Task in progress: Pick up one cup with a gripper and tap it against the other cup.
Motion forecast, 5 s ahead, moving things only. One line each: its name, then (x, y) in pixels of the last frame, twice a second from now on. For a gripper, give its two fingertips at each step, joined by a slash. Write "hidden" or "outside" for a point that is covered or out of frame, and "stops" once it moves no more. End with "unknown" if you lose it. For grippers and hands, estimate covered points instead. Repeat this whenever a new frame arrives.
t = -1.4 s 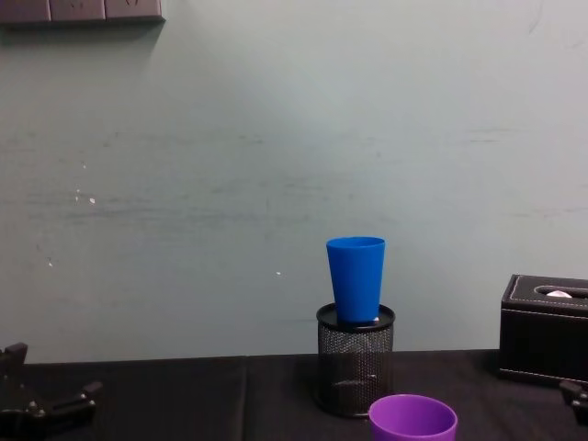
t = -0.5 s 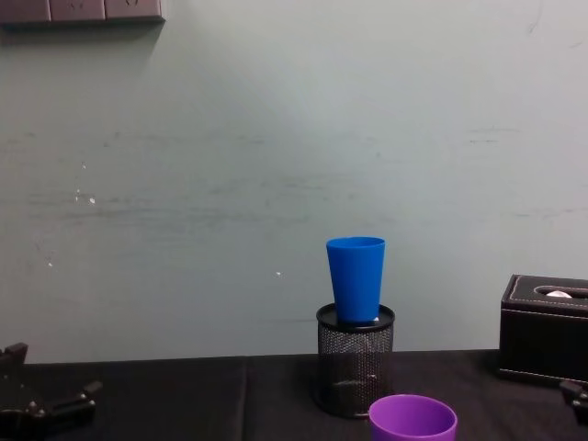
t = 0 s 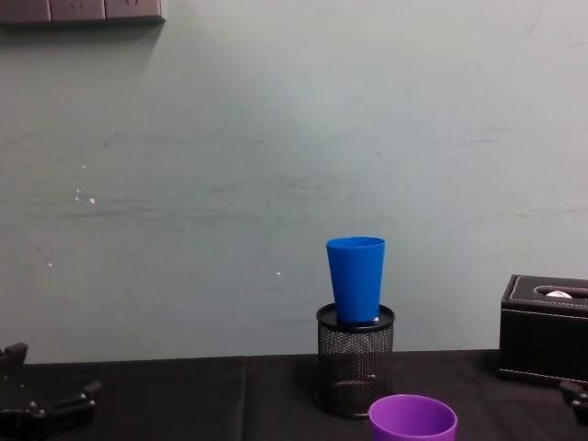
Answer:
robot's right gripper: (567, 393)/outside (567, 393)/outside (567, 393)/outside (567, 393)/outside (570, 393)/outside outside/(557, 395) outside/(482, 422) outside/(447, 419) outside/(436, 420) outside/(424, 415) outside/(422, 414)

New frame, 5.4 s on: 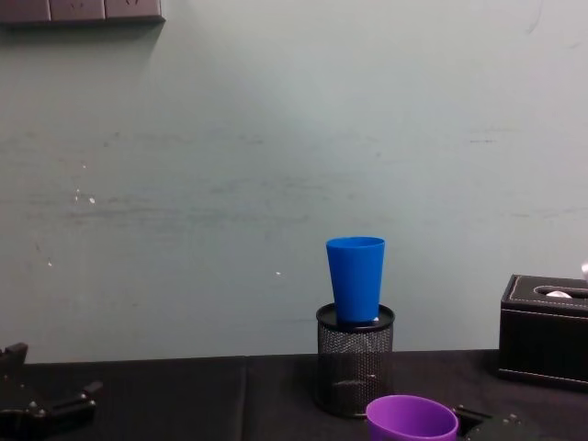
purple plastic cup: (411, 439) (411, 439) (411, 439) (409, 436) (403, 403) (398, 332) (397, 319) (396, 320) (396, 321) (396, 321) (382, 306)
robot's right gripper: outside/(417, 418) outside/(417, 418) outside/(417, 418) outside/(417, 418) (373, 379)/(408, 350) (368, 301)/(402, 278) (367, 299)/(401, 276) (367, 300)/(401, 277) (367, 300)/(401, 277) (367, 300)/(401, 277) (358, 295)/(392, 273)

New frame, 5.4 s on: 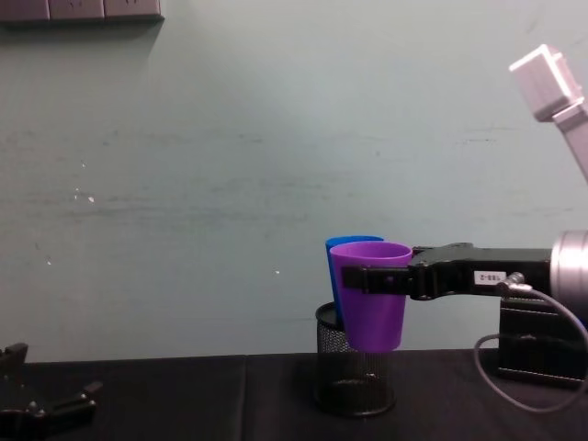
purple plastic cup: (371, 295) (367, 289) (363, 284) (360, 280) (358, 277) (358, 277) (357, 277) (357, 277) (357, 277) (359, 278) (365, 288)
robot's right gripper: (346, 276)/(380, 261) (340, 275)/(374, 263) (338, 265)/(373, 254) (334, 262)/(368, 251) (334, 257)/(368, 248) (334, 257)/(368, 248) (334, 257)/(367, 248) (334, 257)/(368, 248) (334, 257)/(368, 248) (334, 259)/(367, 250) (341, 267)/(373, 258)

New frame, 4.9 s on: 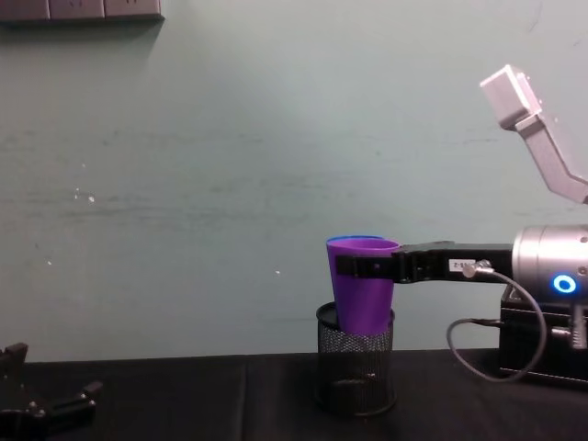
purple plastic cup: (364, 285) (371, 301) (383, 325) (396, 351) (399, 359) (399, 358) (399, 358) (399, 358) (397, 367) (394, 390) (397, 426)
robot's right gripper: (340, 265)/(373, 256) (346, 278)/(377, 266) (358, 288)/(388, 274) (371, 327)/(401, 305) (372, 337)/(401, 314) (372, 336)/(401, 314) (372, 336)/(401, 314) (372, 336)/(401, 314) (372, 336)/(401, 314) (367, 374)/(396, 346) (371, 418)/(400, 385)

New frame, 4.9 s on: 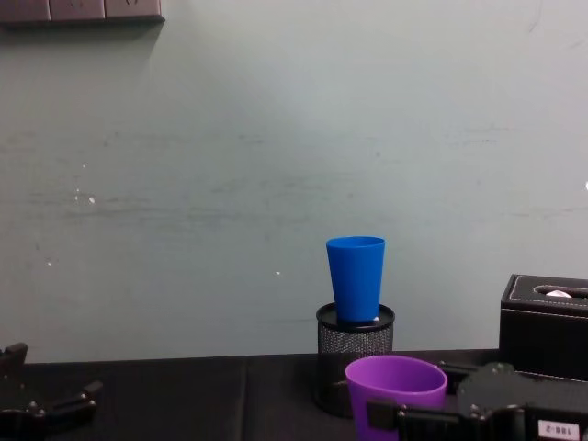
purple plastic cup: (396, 422) (402, 439) (404, 439) stops
robot's right gripper: (369, 411)/(398, 379) (377, 438)/(405, 404) outside/(407, 420) outside/(406, 423) outside/(407, 423) outside/(407, 423) outside/(407, 423) outside/(413, 419) outside/(413, 418) (377, 430)/(415, 386) (431, 356)/(490, 331)

